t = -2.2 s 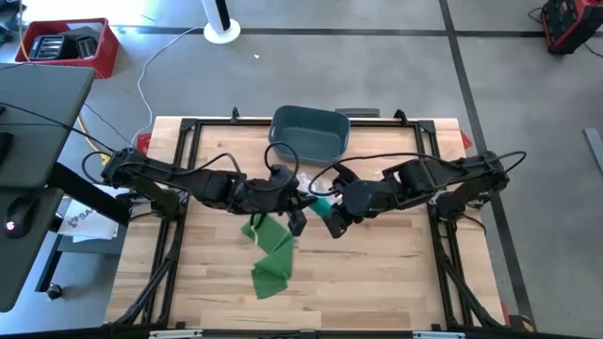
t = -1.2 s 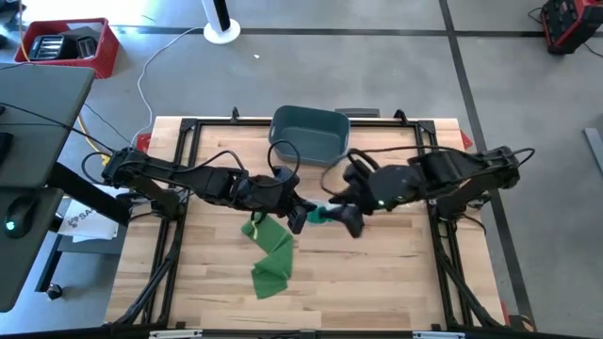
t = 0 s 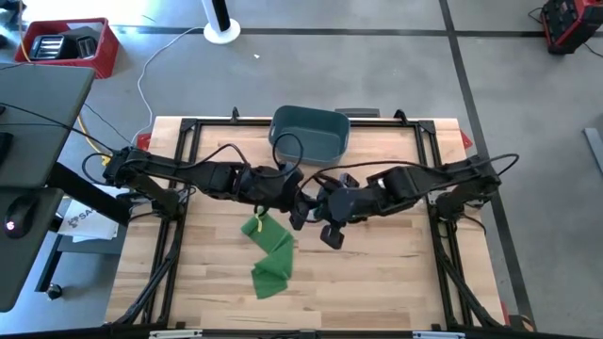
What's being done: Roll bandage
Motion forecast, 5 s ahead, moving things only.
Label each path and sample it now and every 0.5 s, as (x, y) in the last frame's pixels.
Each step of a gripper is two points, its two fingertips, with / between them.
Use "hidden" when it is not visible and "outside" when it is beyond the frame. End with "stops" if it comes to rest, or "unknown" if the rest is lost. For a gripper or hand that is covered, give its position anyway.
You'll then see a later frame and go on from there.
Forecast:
rolled teal bandage: hidden hidden hidden (324, 200) (332, 201) (338, 204) (337, 214) (336, 216) (335, 214) (331, 202) (331, 204)
clear zip bag: hidden hidden hidden (332, 195) (337, 198) (341, 201) (342, 210) (342, 213) (341, 212) (338, 201) (341, 205)
robot's left gripper: (319, 204)/(319, 204) (318, 207)/(318, 207) (318, 206)/(318, 206) (319, 191)/(319, 191) (328, 186)/(328, 186) (331, 198)/(331, 198) (331, 203)/(331, 203) (330, 208)/(330, 208) (330, 204)/(330, 204) (333, 192)/(334, 196) (335, 177)/(337, 193)
robot's right gripper: (318, 216)/(318, 216) (333, 217)/(333, 217) (383, 195)/(385, 192) (401, 201)/(402, 198) (384, 197)/(385, 191) (372, 188)/(371, 175) (356, 201)/(356, 201) (379, 204)/(376, 191) (360, 214)/(358, 208) (363, 203)/(363, 203) (365, 199)/(365, 199)

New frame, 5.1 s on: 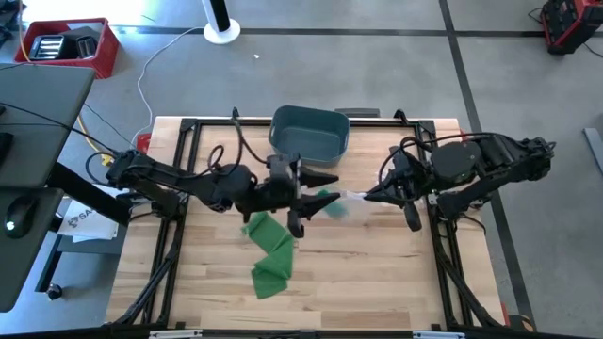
rolled teal bandage: (331, 204) (335, 206) (338, 221) (338, 221) (335, 220) (333, 220) stops
robot's left gripper: (339, 177)/(341, 193) (349, 180)/(353, 196) (348, 188)/(352, 204) (348, 200)/(349, 207) (347, 205)/(347, 205) stops
robot's right gripper: (364, 198)/(364, 198) (361, 192)/(361, 192) (360, 200)/(360, 200) (362, 201)/(362, 201) (362, 200)/(361, 194) (351, 206)/(351, 204) (358, 215)/(357, 209) (356, 210)/(355, 203) (353, 210)/(352, 207) (350, 212)/(350, 210) (353, 202)/(352, 192)

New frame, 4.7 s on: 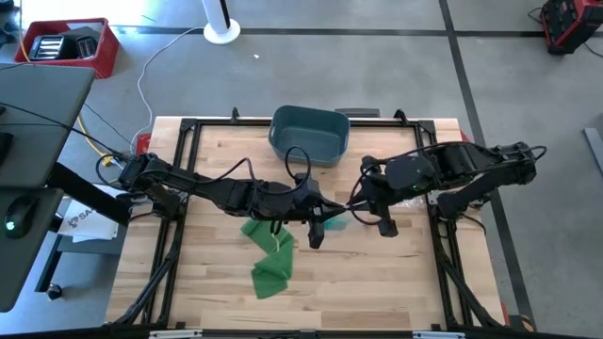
rolled teal bandage: (331, 222) (330, 223) (329, 224) (327, 222) (323, 215) (327, 214) (330, 213) (337, 216) stops
robot's left gripper: (345, 208)/(345, 208) (345, 208)/(345, 208) (345, 209)/(345, 209) (345, 208)/(345, 211) (349, 194)/(353, 210) (351, 201)/(353, 207) (345, 202)/(346, 204) (322, 198)/(323, 201) (312, 198)/(312, 201) (332, 193)/(333, 200) (350, 206)/(350, 216)
robot's right gripper: (347, 209)/(347, 207) (366, 200)/(364, 187) (355, 216)/(354, 207) (358, 207)/(358, 207) (355, 206)/(355, 206) (355, 206)/(355, 206) (361, 205)/(361, 205) (370, 202)/(370, 202) stops

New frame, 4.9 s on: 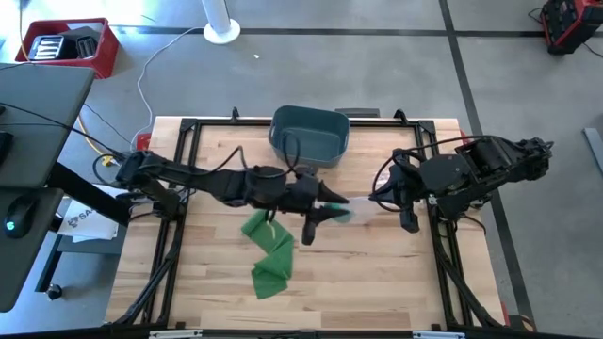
rolled teal bandage: (337, 213) (339, 214) (338, 210) (323, 189) (297, 157) (289, 148) (281, 139) (290, 141) (301, 144) stops
clear zip bag: (350, 210) (350, 210) (350, 207) (334, 182) (306, 143) (294, 133) (283, 123) (294, 130) (307, 141) stops
robot's left gripper: (348, 204)/(348, 214) (352, 194)/(353, 205) (343, 191)/(346, 205) (336, 193)/(336, 194) (298, 125)/(298, 125) (283, 108)/(283, 108) (283, 122)/(284, 121) (273, 120)/(282, 118) (263, 127)/(272, 130) (245, 182)/(253, 186) (258, 198)/(266, 202)
robot's right gripper: (369, 199)/(369, 199) (369, 199)/(369, 199) (369, 199)/(369, 199) (369, 187)/(369, 186) (383, 179)/(388, 170) (380, 168)/(385, 159) (379, 151)/(386, 143) (376, 162)/(381, 154) (379, 180)/(383, 172) (362, 183)/(365, 173) (322, 176)/(327, 168)

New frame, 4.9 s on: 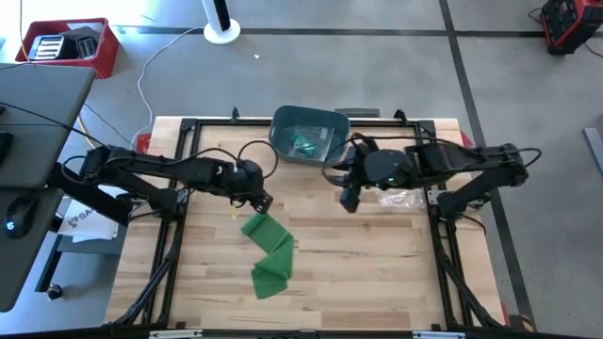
robot's left gripper: (256, 191)/(264, 196) (257, 198)/(263, 203) (246, 228)/(255, 228) (239, 234)/(249, 231) (243, 234)/(250, 231) (245, 228)/(252, 226) (248, 227)/(254, 225) (248, 227)/(255, 225) (247, 227)/(254, 224) (249, 224)/(256, 222) (250, 222)/(256, 220)
robot's right gripper: (328, 177)/(332, 168) (320, 153)/(325, 147) (312, 180)/(318, 173) (300, 202)/(306, 195) (300, 203)/(306, 196) (302, 204)/(308, 197) (304, 210)/(309, 203) (305, 215)/(310, 207) stops

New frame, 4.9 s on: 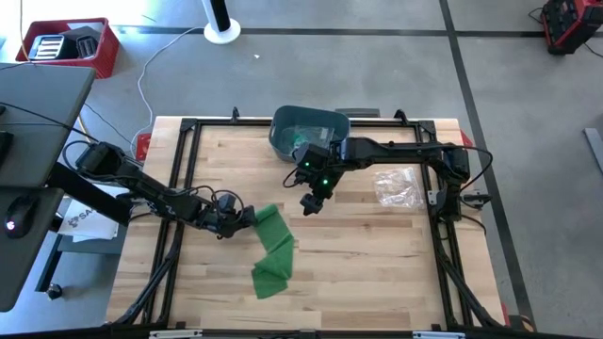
green bandage strip: (272, 250) (272, 250) (272, 249) (273, 245) (275, 235) (285, 190) (294, 135) (287, 140) (289, 161) (293, 161) (289, 168)
robot's left gripper: (250, 223)/(256, 221) (251, 219)/(257, 217) (251, 216)/(258, 214) (252, 213)/(258, 211) (258, 208)/(259, 208) (273, 174)/(273, 174) (270, 124)/(270, 124) (253, 114)/(253, 115) (263, 130)/(263, 130) (269, 131)/(269, 131) (275, 151)/(275, 152)
robot's right gripper: (305, 215)/(311, 207) (305, 215)/(311, 207) (305, 215)/(311, 207) (305, 215)/(311, 207) (306, 215)/(312, 207) (315, 188)/(321, 178) (331, 162)/(337, 151) (325, 175)/(328, 162) (324, 154)/(323, 132) (312, 155)/(313, 134) (304, 158)/(305, 142)

